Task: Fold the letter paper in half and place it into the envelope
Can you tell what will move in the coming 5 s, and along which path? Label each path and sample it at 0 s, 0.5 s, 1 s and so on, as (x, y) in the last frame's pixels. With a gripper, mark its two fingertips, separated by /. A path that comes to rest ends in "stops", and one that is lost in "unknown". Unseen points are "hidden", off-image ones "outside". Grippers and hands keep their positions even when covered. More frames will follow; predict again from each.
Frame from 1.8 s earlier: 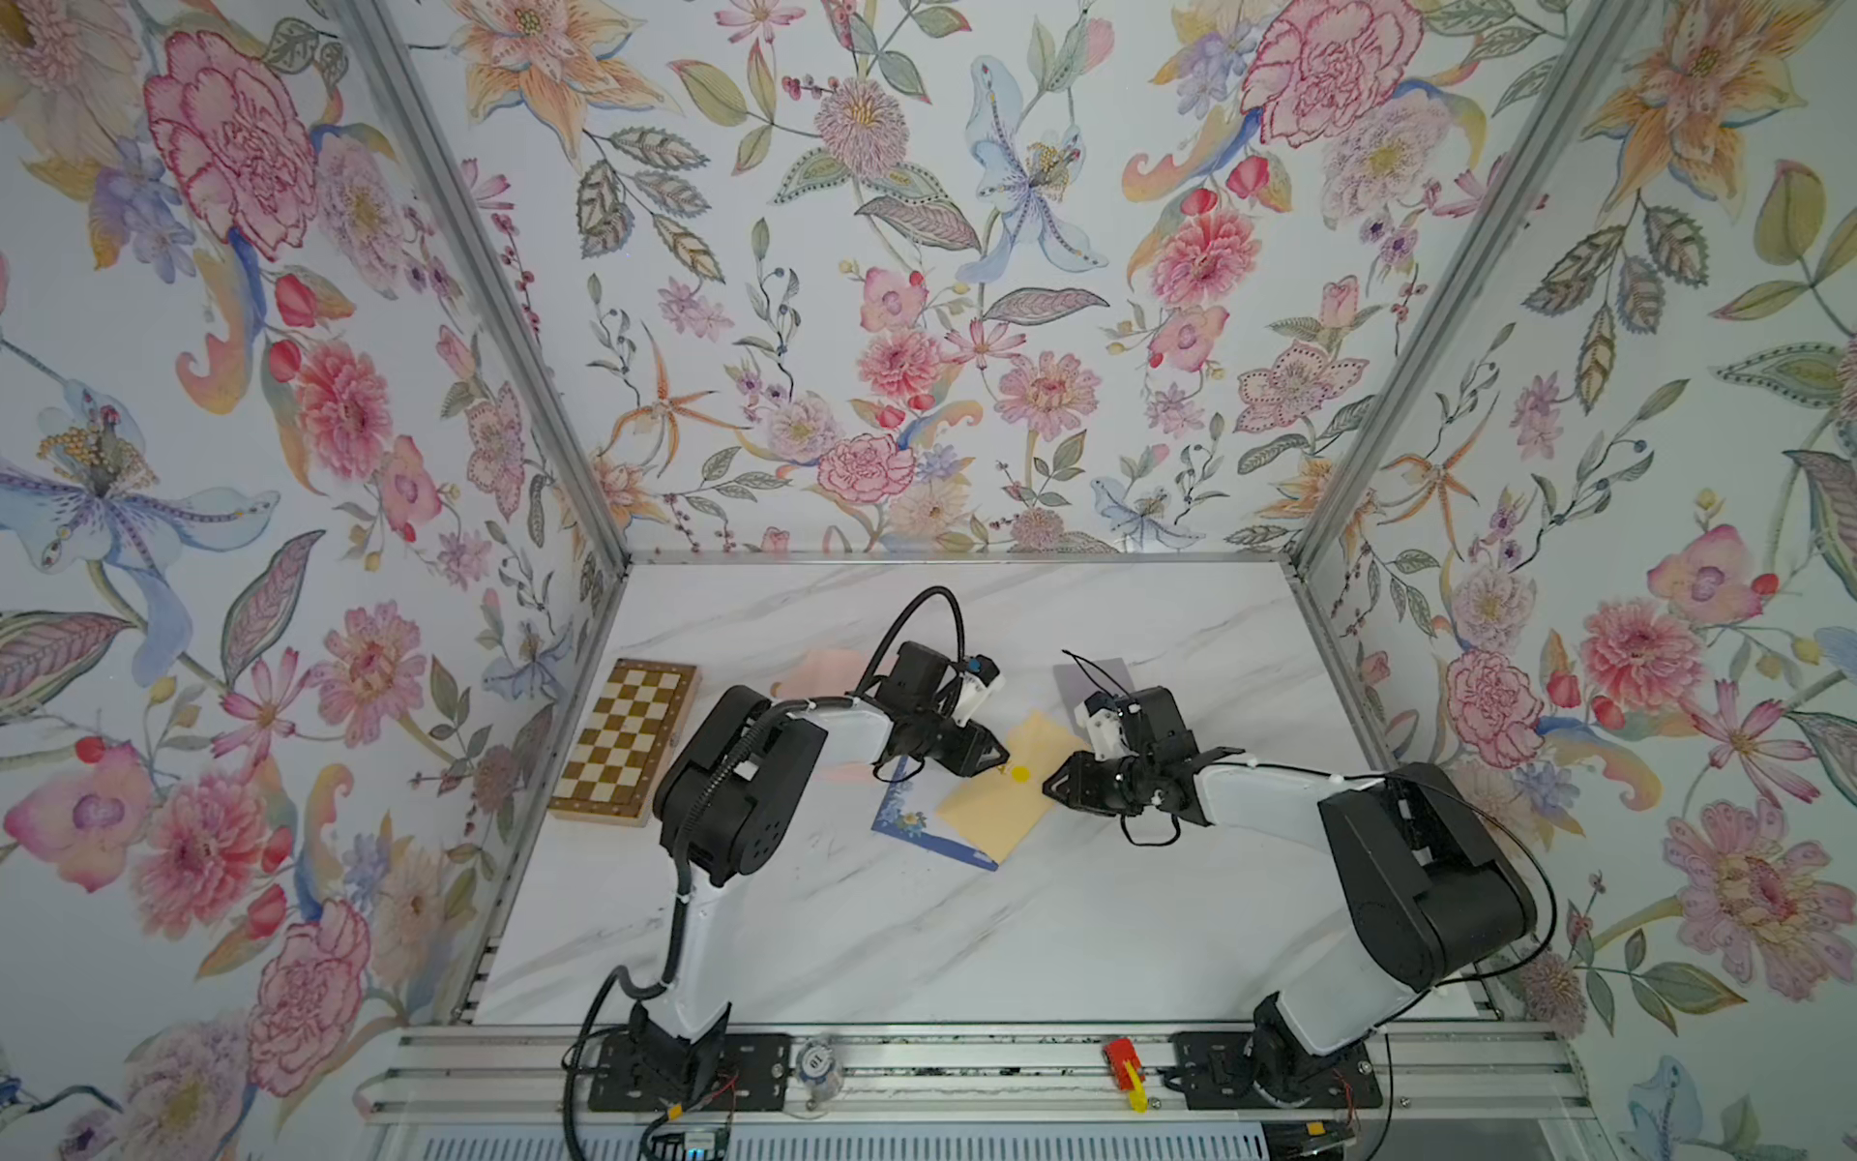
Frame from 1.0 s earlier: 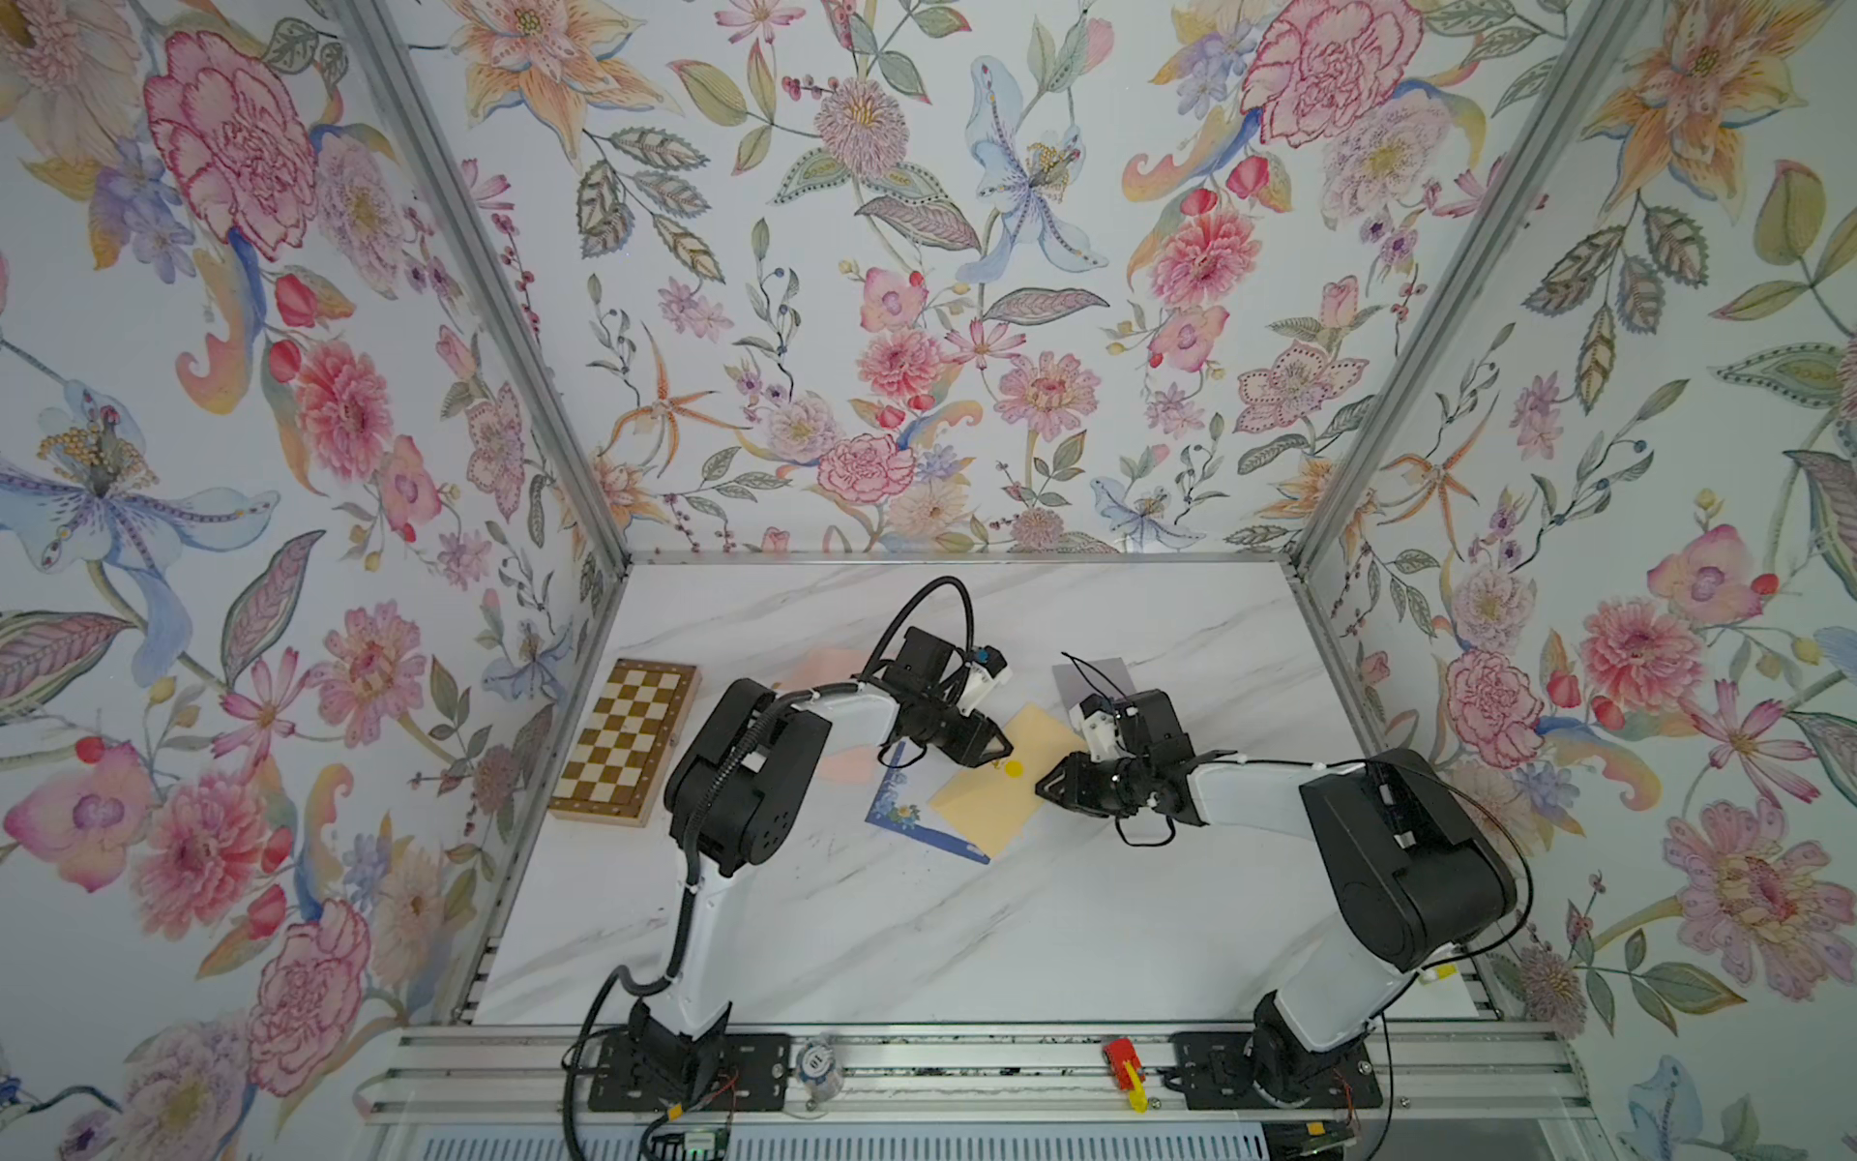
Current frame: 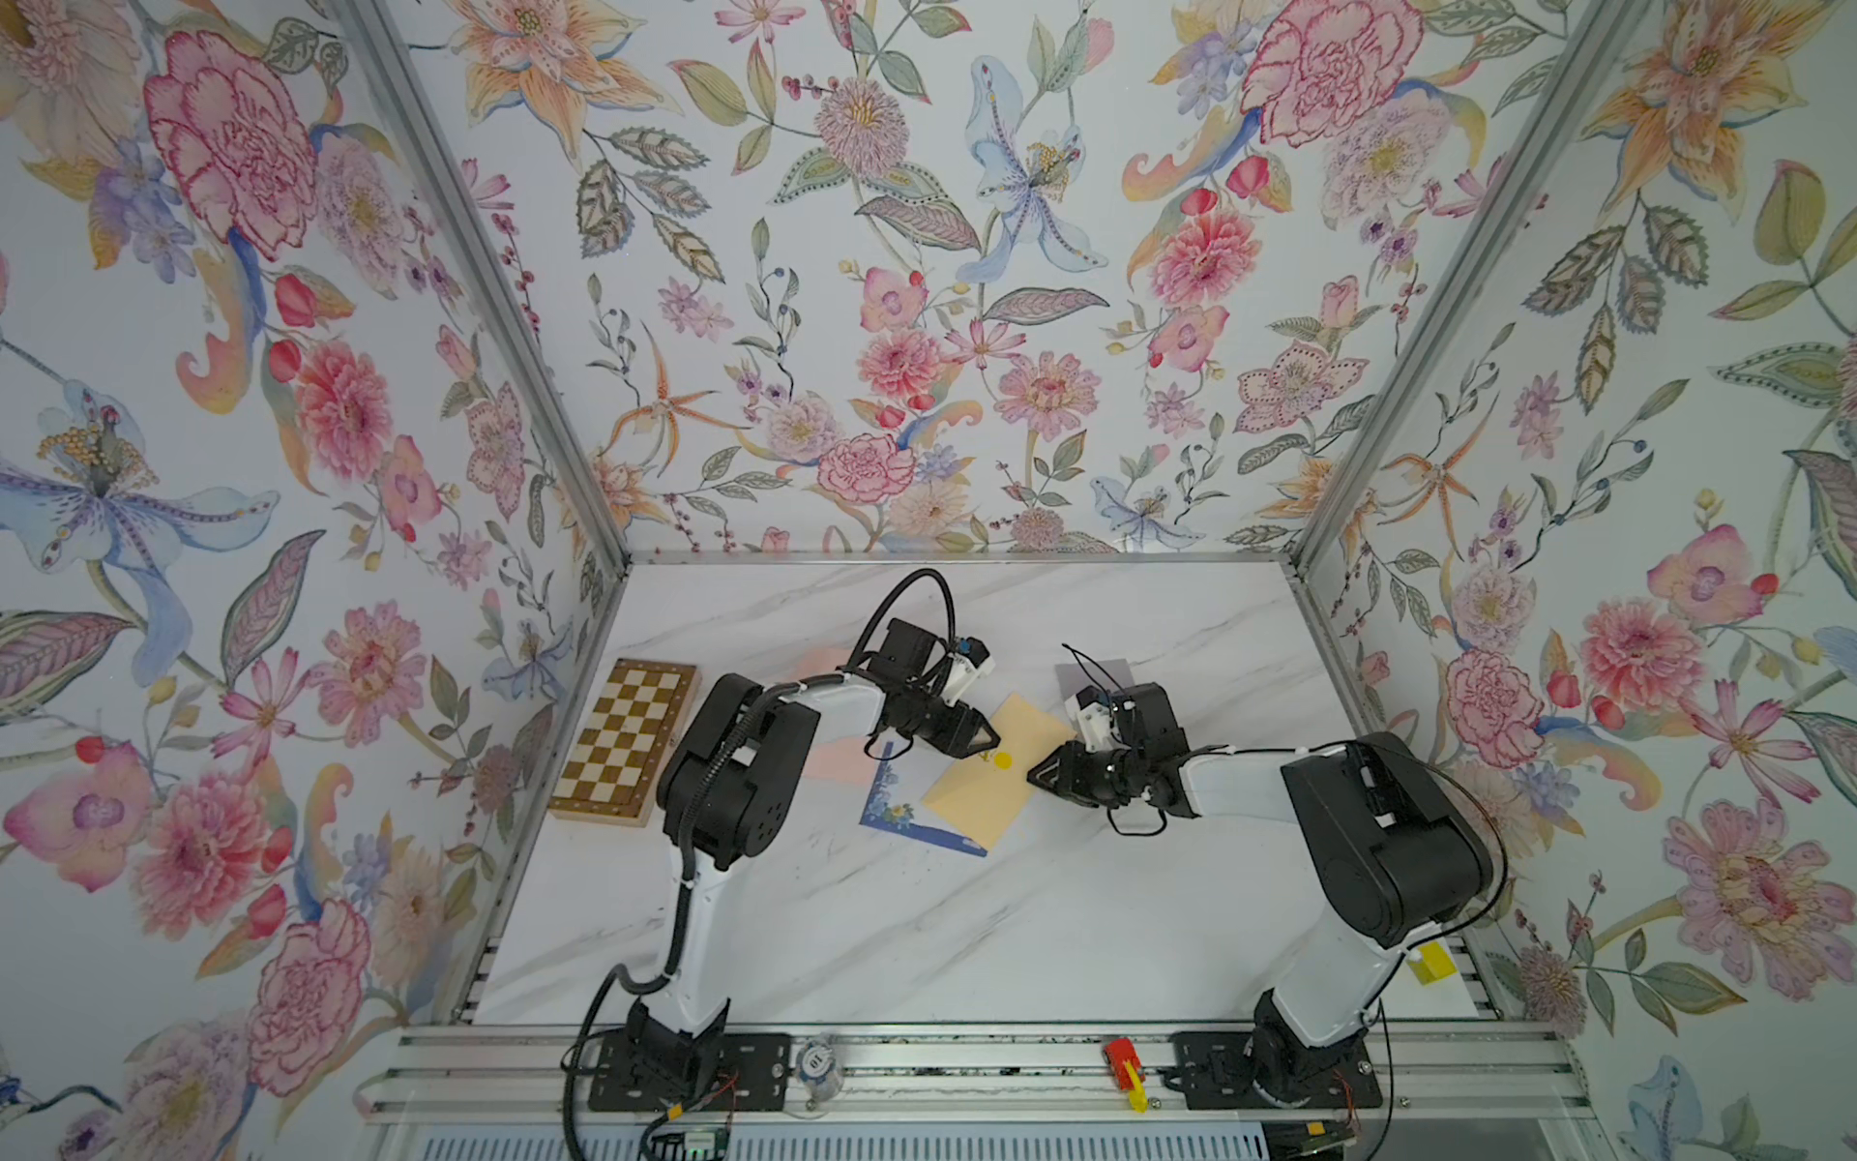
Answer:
yellow envelope: (995, 772) (993, 770) (992, 769) (994, 774) (996, 779) (1000, 783) (1024, 782) (1075, 786) stops
robot's left gripper: (976, 731)/(996, 742) (971, 724)/(992, 738) (976, 729)/(996, 742) (977, 729)/(996, 741) (972, 729)/(992, 740) (937, 809)/(959, 814) (931, 803)/(951, 808) (933, 776)/(954, 782) (936, 743)/(958, 751) (881, 818)/(905, 823) (876, 812)/(901, 816)
robot's right gripper: (1031, 779)/(1042, 783) (1028, 775)/(1039, 779) (1025, 772)/(1036, 777) (1025, 769)/(1036, 775) (1020, 775)/(1037, 776) (995, 796)/(1009, 797) (1033, 779)/(1047, 782) (1093, 777)/(1110, 782) (1018, 777)/(1033, 777) (984, 785)/(997, 786) (981, 795)/(994, 795)

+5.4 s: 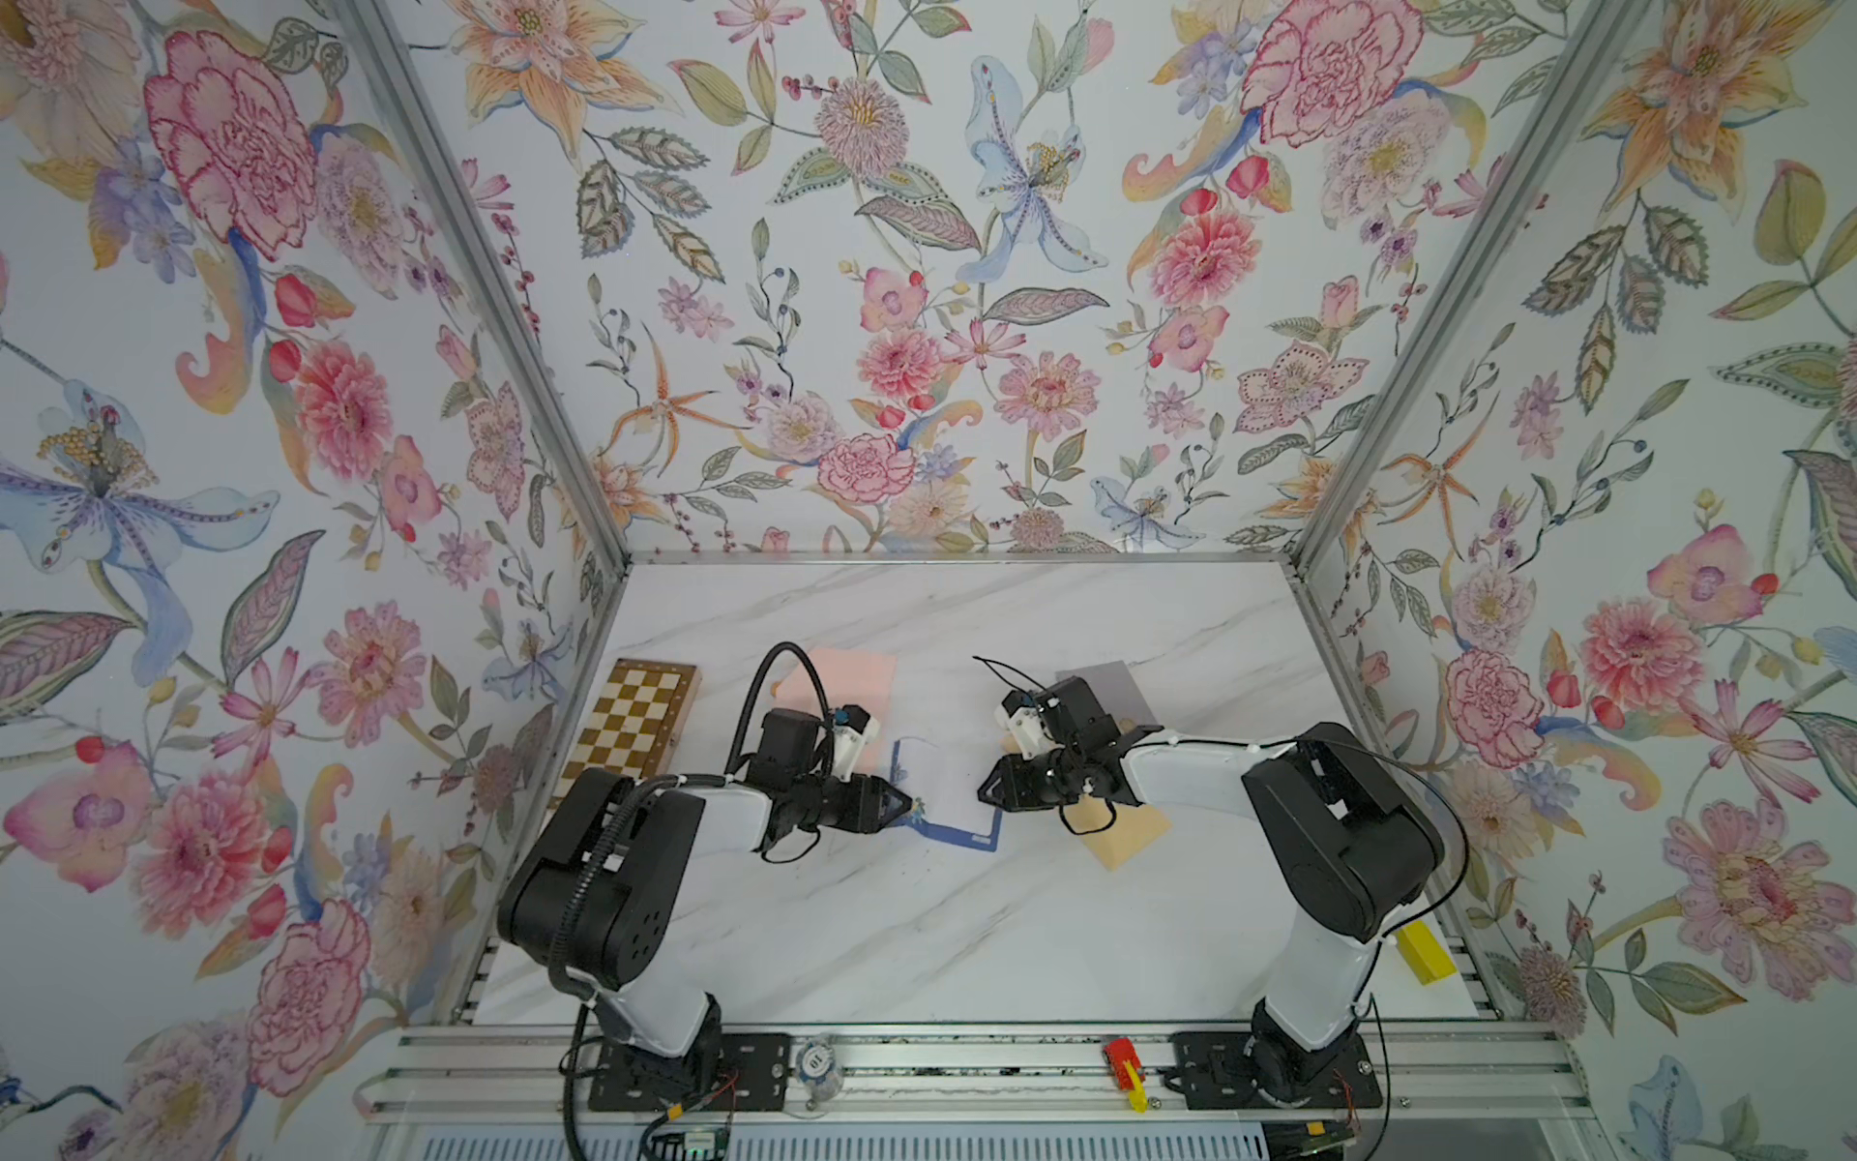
robot's left gripper: (886, 801)/(909, 805) (897, 795)/(918, 797) (911, 780)/(930, 782) (922, 776)/(941, 779) (926, 783)/(945, 788) (954, 798)/(977, 809) (947, 802)/(965, 812) stops

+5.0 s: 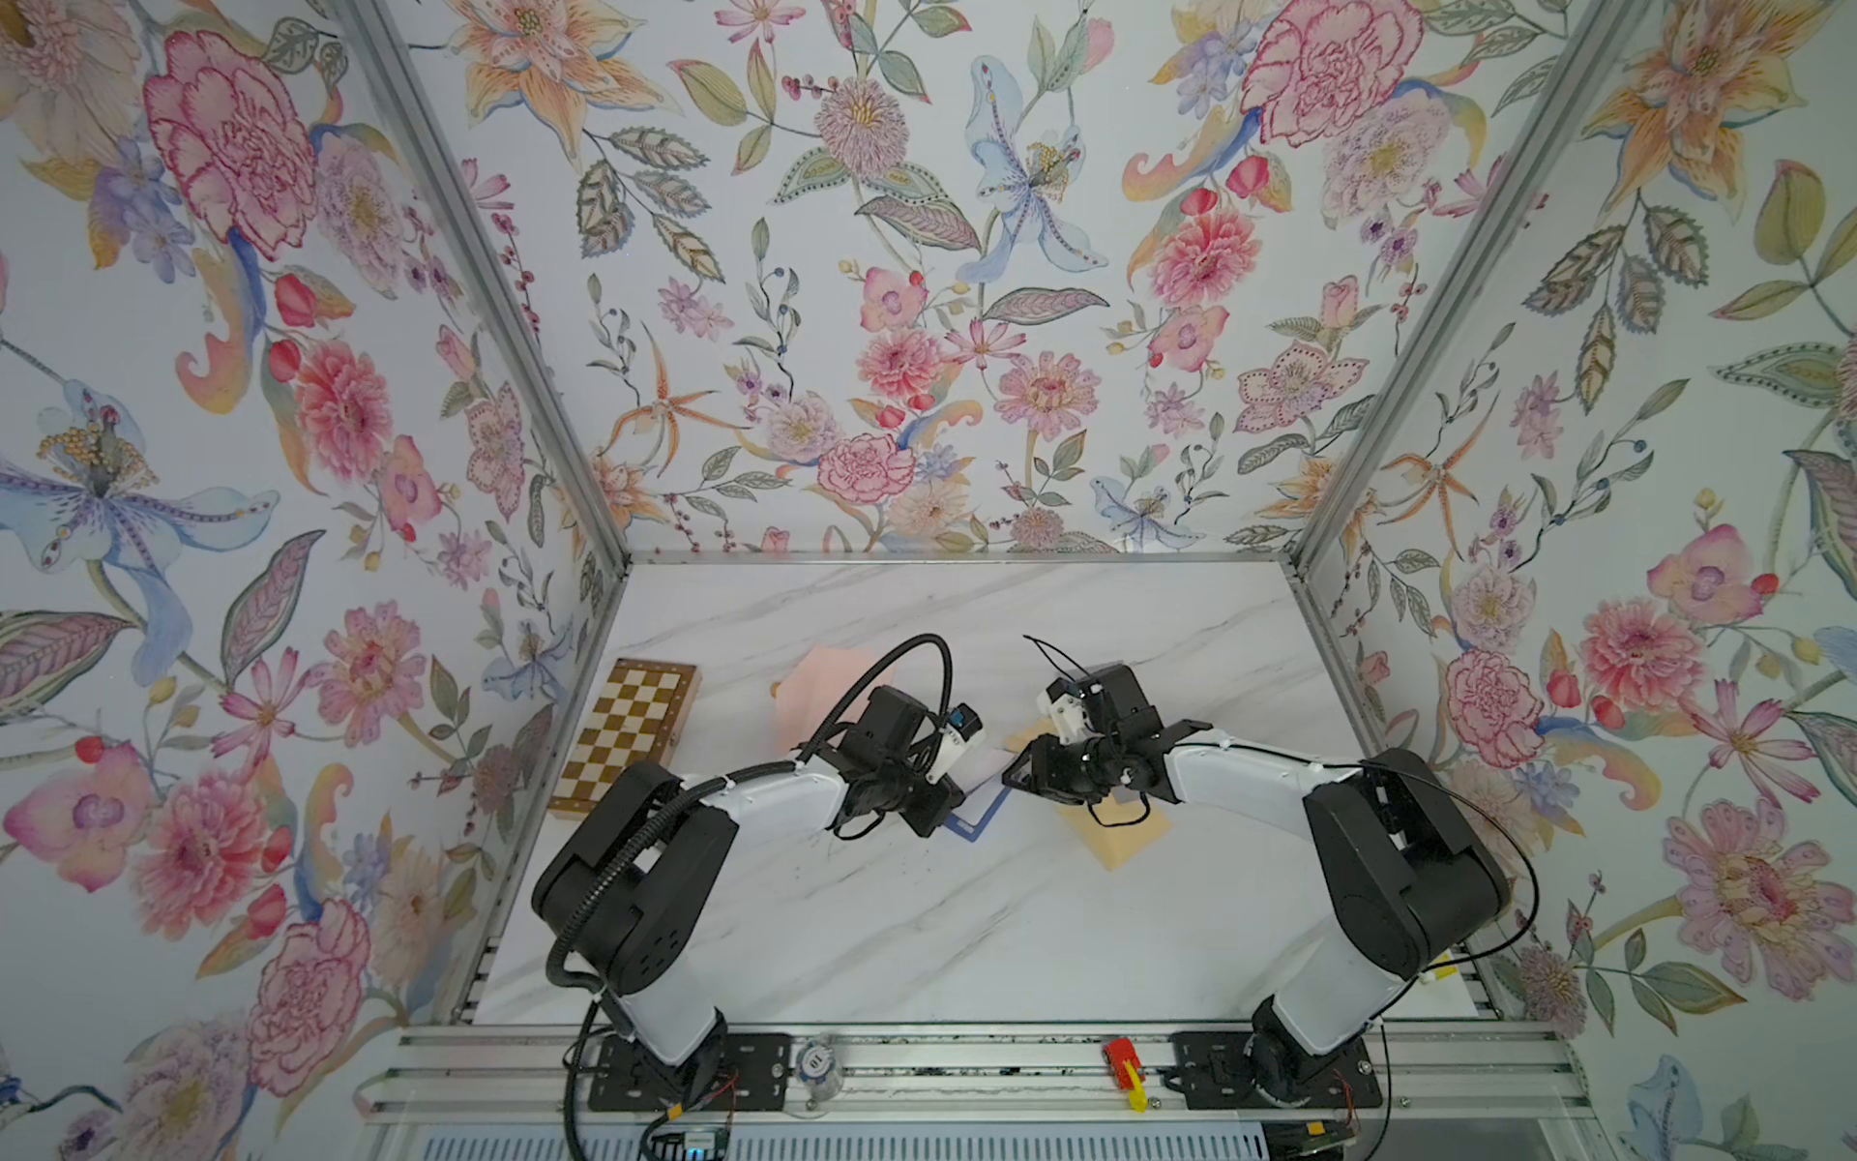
robot's right gripper: (1004, 778)/(1021, 784) (1010, 775)/(1024, 780) (1025, 766)/(1038, 771) (1011, 744)/(1021, 749) (978, 750)/(984, 752) (934, 795)/(940, 796) (926, 805)/(932, 806) (946, 791)/(952, 793) (988, 775)/(994, 777) (1011, 756)/(1020, 758) (1007, 762)/(1019, 765)

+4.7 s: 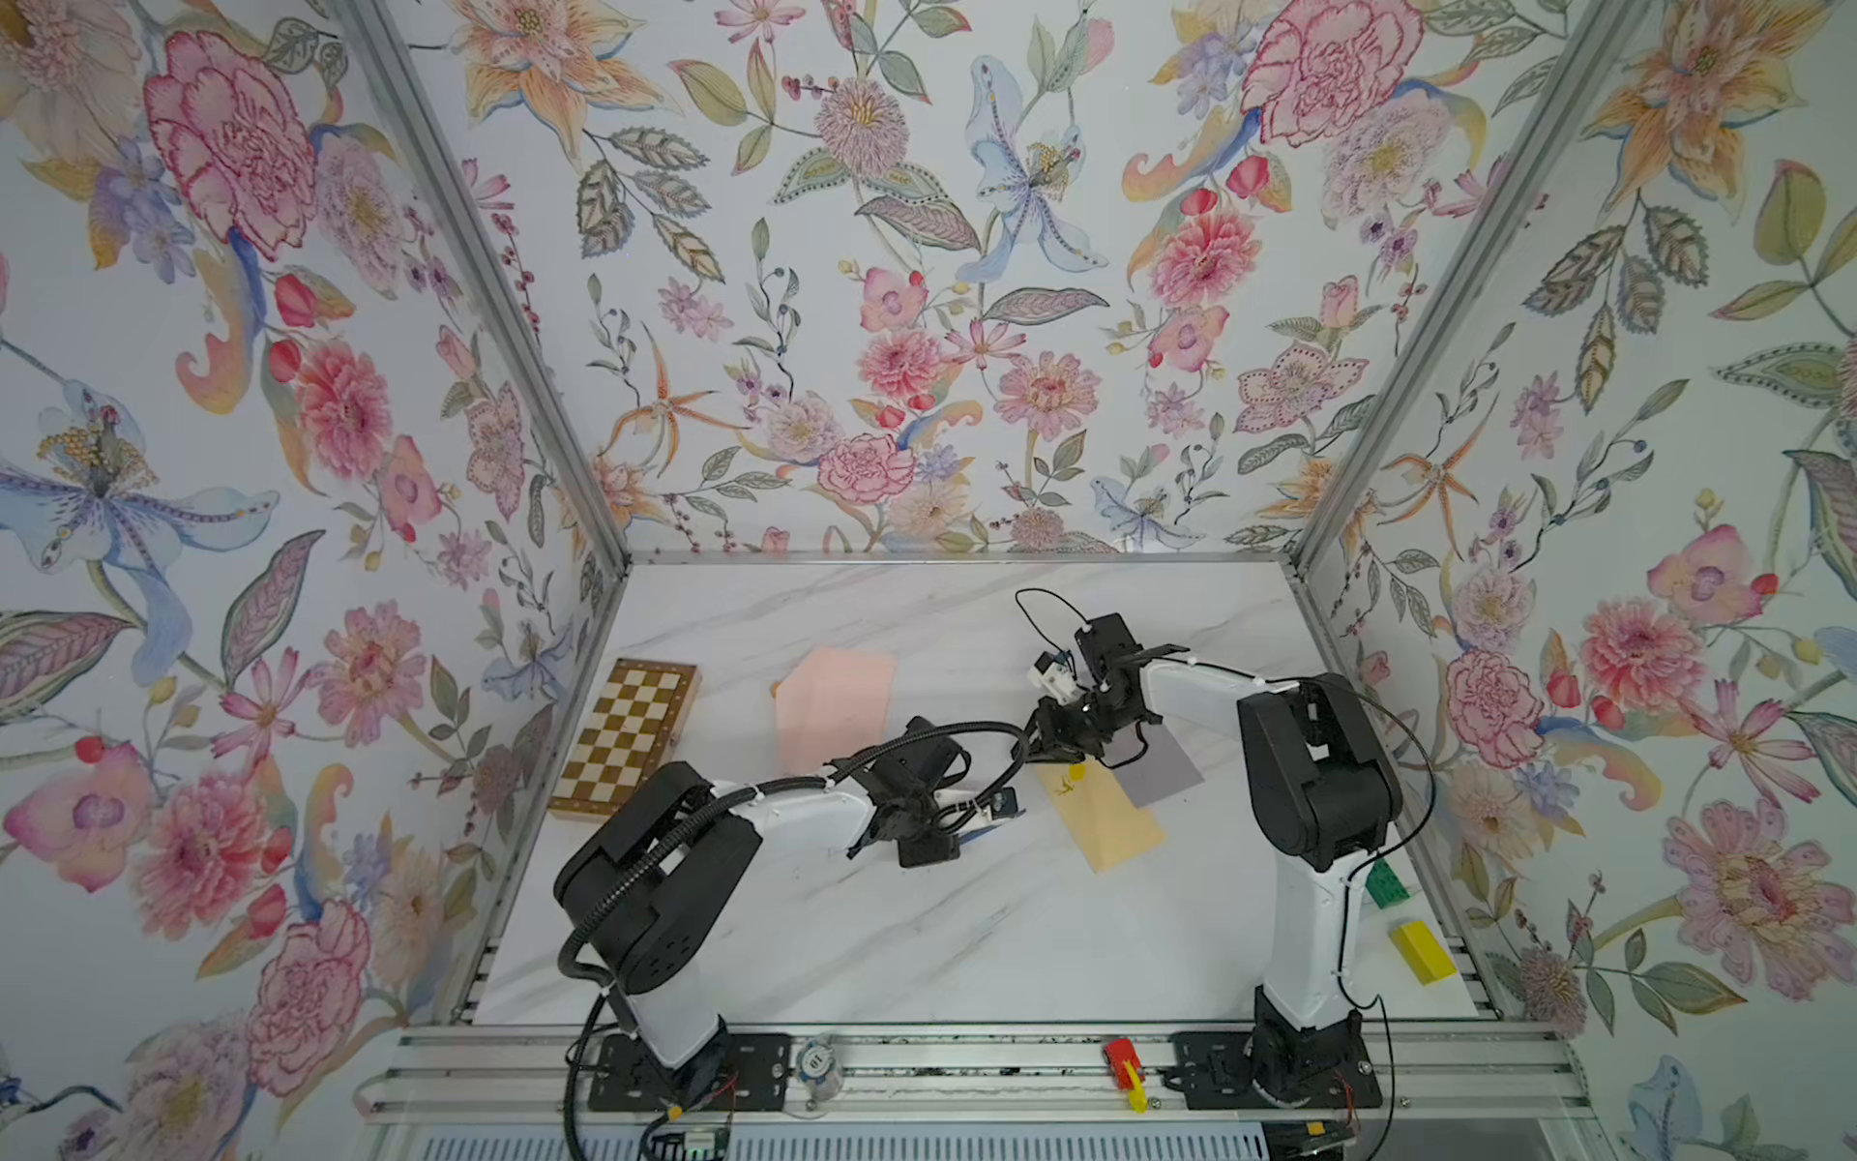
blue-bordered letter paper: (972, 807) (972, 810) (972, 810) (963, 810) (960, 808) (960, 806) (955, 804) (947, 802) (939, 798) stops
robot's left gripper: (954, 832)/(954, 833) (953, 827)/(953, 828) (952, 828)/(952, 829) (944, 825)/(944, 826) (943, 812)/(943, 813) (943, 813)/(943, 814) (941, 803)/(946, 824) (914, 757)/(927, 786) (922, 753)/(934, 776) (927, 769)/(938, 792) (935, 783)/(938, 790)
robot's right gripper: (1013, 755)/(1023, 758) (1003, 795)/(1016, 799) (1002, 801)/(1020, 808) (1006, 801)/(1026, 810) (988, 789)/(1007, 800) (984, 787)/(1000, 798) (988, 785)/(989, 786) (982, 784)/(982, 784) (974, 789)/(974, 789) (968, 779)/(969, 779) (973, 770)/(974, 770)

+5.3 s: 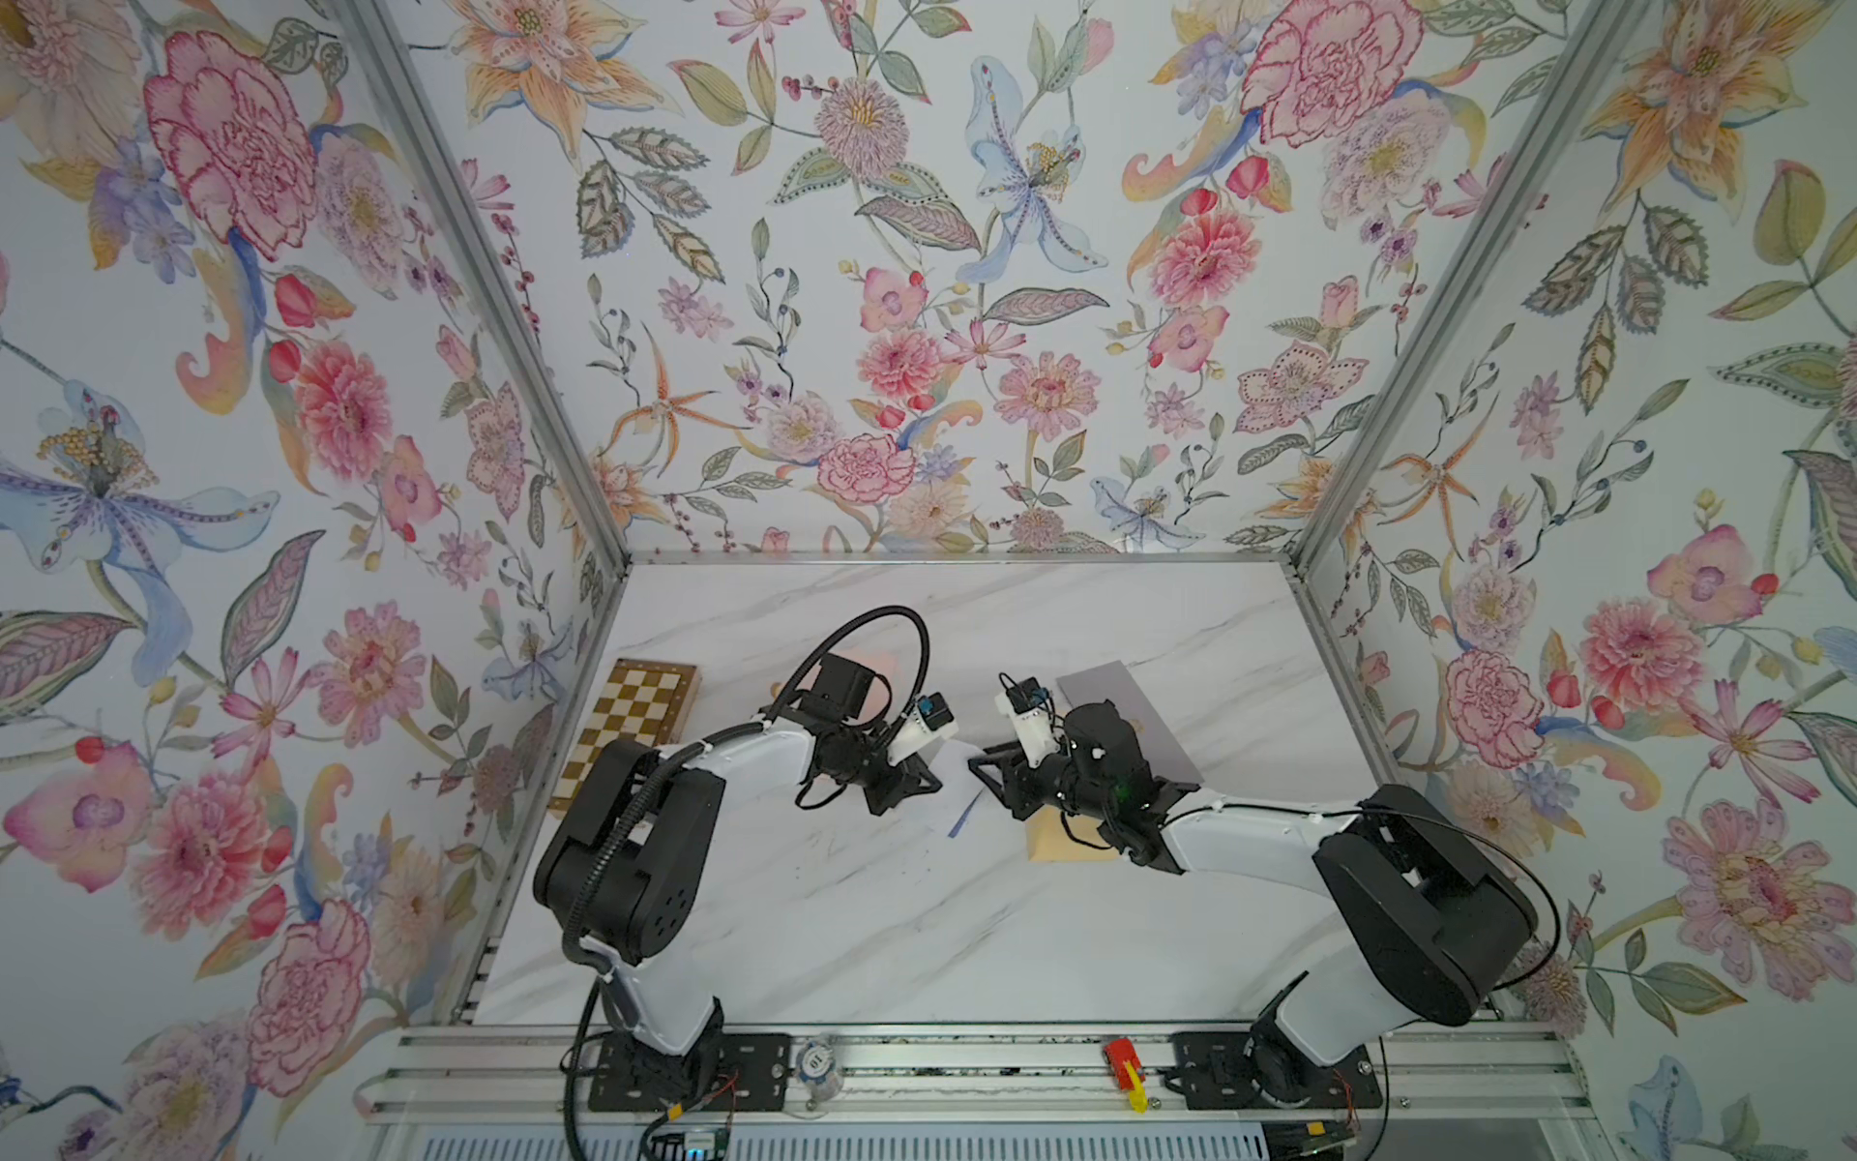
blue-bordered letter paper: (937, 784) (951, 735) (962, 699) (966, 697) stops
robot's left gripper: (939, 787)/(939, 788) (944, 715)/(945, 716) (950, 701)/(951, 702) (956, 705)/(957, 706) (957, 704)/(958, 705) (958, 700)/(958, 701) (940, 695)/(952, 716) (739, 703)/(770, 703) (762, 720)/(789, 717) (772, 718)/(798, 716) (781, 720)/(805, 718)
robot's right gripper: (971, 761)/(983, 753) (997, 719)/(1016, 694) (988, 739)/(1001, 713) (978, 735)/(987, 710) (980, 721)/(984, 705) (984, 707)/(985, 702) stops

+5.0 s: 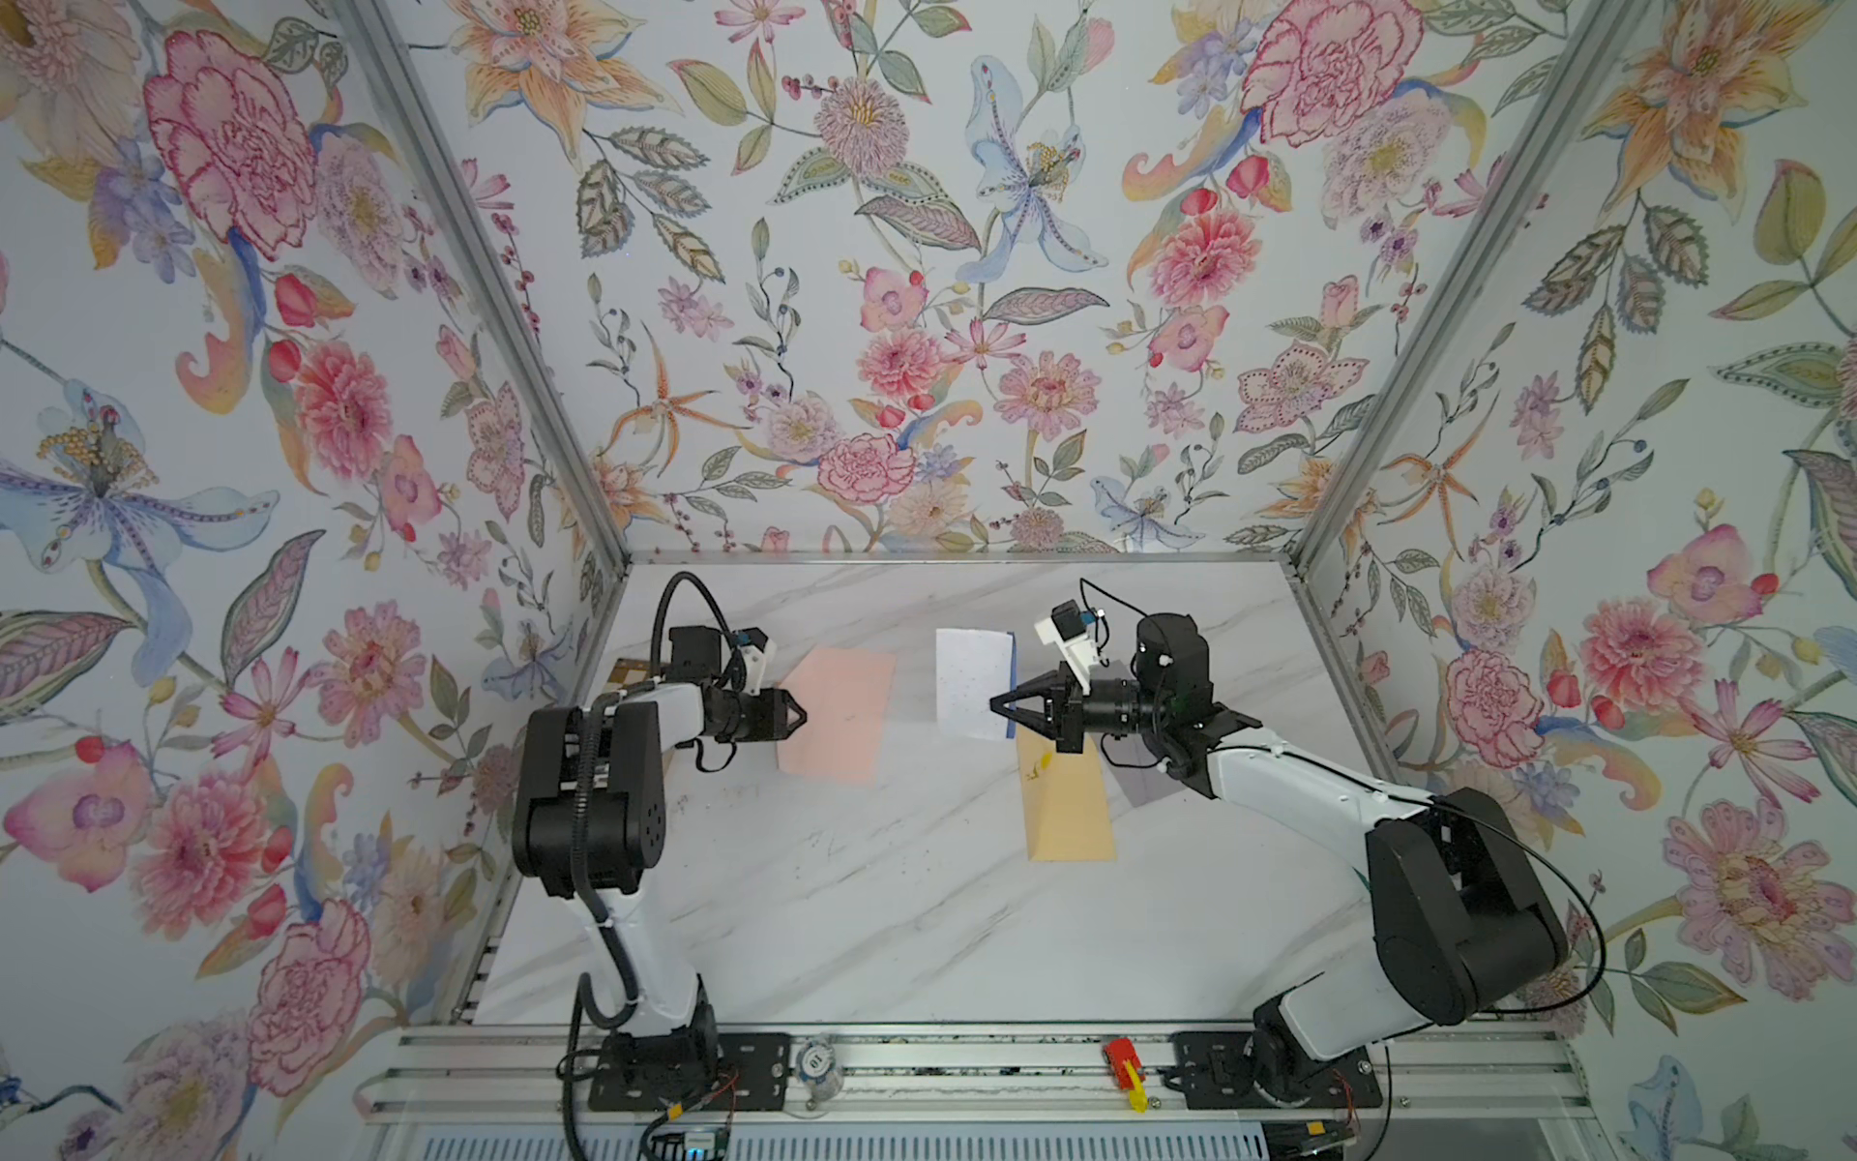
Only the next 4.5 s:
blue-bordered letter paper: (975, 685) (982, 683) (989, 681) (994, 683) (985, 702) (969, 716) (956, 723) (949, 726) (966, 721) (969, 720)
pink envelope: (836, 714) (861, 708) (885, 702) (909, 703) (928, 736) (935, 743) stops
robot's left gripper: (781, 720)/(805, 718) (799, 721)/(801, 721) (826, 666)/(827, 666) (880, 693)/(880, 694) (909, 719)/(909, 720) (916, 722)/(916, 722) stops
robot's right gripper: (992, 703)/(993, 702) (991, 704)/(991, 704) (987, 650)/(988, 649) (1030, 647)/(1030, 646) (1023, 668)/(1023, 667) (999, 681)/(998, 681) (978, 698)/(978, 698) (969, 707)/(969, 706) (989, 700)/(989, 700) (992, 699)/(992, 698)

